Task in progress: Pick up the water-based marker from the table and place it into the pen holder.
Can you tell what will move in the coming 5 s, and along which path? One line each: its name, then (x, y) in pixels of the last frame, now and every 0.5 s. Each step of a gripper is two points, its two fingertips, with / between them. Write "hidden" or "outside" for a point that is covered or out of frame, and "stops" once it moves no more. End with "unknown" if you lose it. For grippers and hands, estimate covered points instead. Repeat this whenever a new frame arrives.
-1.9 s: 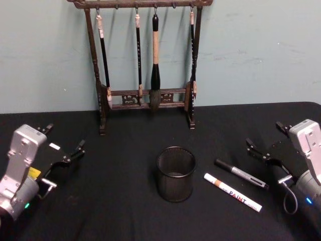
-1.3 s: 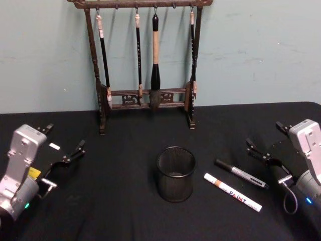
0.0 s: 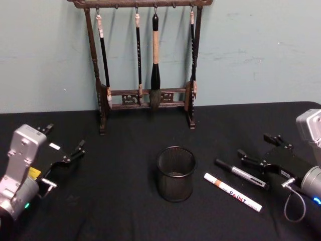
robot's right gripper: (240, 144)/(264, 128) (226, 170)/(244, 149) (215, 187)/(230, 163) (211, 187)/(226, 164) (210, 188)/(225, 165) (209, 188)/(224, 166) (208, 187)/(224, 166) (208, 188)/(223, 167) (209, 187)/(222, 168) (214, 180)/(218, 174) (214, 176)/(217, 172)

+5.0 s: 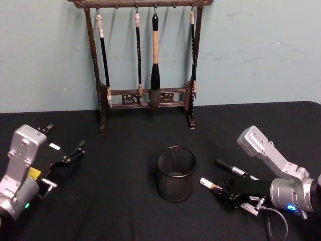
white paint marker: (229, 197) (228, 169) (224, 129) (181, 118) (164, 128) (162, 144) (170, 159) (171, 162) stops
robot's right gripper: (214, 176)/(217, 172) (216, 143)/(220, 139) (209, 105)/(213, 101) (168, 97)/(172, 94) (156, 104)/(160, 100) (152, 124)/(155, 121) (147, 128)/(158, 118) (156, 120)/(177, 101) (208, 127)/(227, 108) (220, 147)/(239, 131) (220, 158)/(237, 139)

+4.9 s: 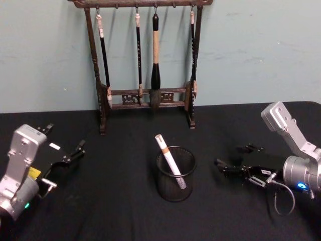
silver marker with black cap: (241, 174) (241, 174) (241, 174) (241, 174) (239, 177) (211, 153) (184, 128) (171, 131) (165, 139) (166, 141) (170, 160)
robot's right gripper: (220, 157)/(237, 138) (220, 166)/(236, 146) (219, 168)/(235, 149) (221, 166)/(233, 151) (226, 160)/(229, 156) (219, 135)/(223, 130) (172, 102)/(177, 97) (150, 114)/(155, 110) (155, 118)/(160, 114) (156, 122)/(161, 118) (150, 126)/(165, 112)

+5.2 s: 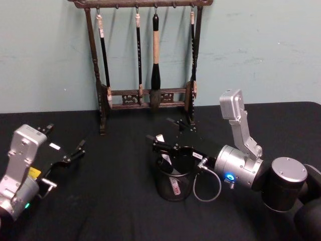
robot's right gripper: (148, 128)/(168, 111) (189, 107)/(211, 92) (226, 120)/(253, 108) (226, 127)/(253, 115) stops

